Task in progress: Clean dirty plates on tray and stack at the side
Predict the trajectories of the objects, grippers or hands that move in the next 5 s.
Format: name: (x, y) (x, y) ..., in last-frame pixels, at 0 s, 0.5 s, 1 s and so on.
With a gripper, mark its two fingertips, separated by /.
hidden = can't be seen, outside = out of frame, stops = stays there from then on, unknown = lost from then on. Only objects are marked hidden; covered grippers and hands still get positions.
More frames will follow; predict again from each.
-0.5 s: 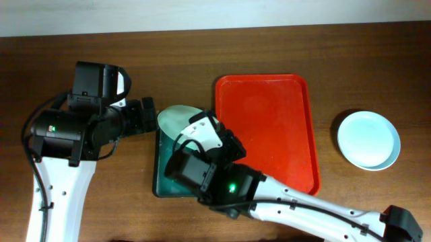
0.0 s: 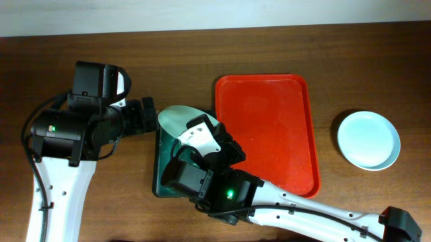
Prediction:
pale green plate: (189, 124) (197, 120) (205, 115) (250, 119) (352, 138) (297, 112) (374, 116) (373, 131) (369, 140) stops
robot's right gripper: (221, 125)/(221, 125) (222, 125)/(222, 125) (221, 126)/(222, 126) (341, 102)/(342, 103) (390, 167)/(390, 167) (325, 116)/(325, 116) (393, 141)/(393, 141) (385, 143)/(391, 154) (286, 126)/(319, 116) (292, 132)/(331, 122) (315, 143)/(353, 143)

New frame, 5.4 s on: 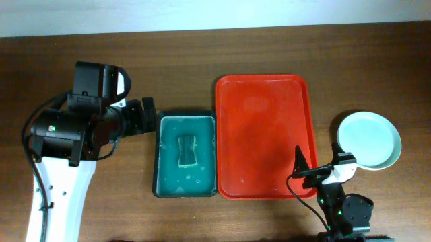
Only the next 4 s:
robot's left gripper: (114, 121)/(154, 113) (114, 121)/(154, 113) (92, 106)/(136, 100) (88, 132)/(128, 133) (82, 147)/(123, 152) (112, 150)/(146, 147) (117, 156)/(150, 151) stops

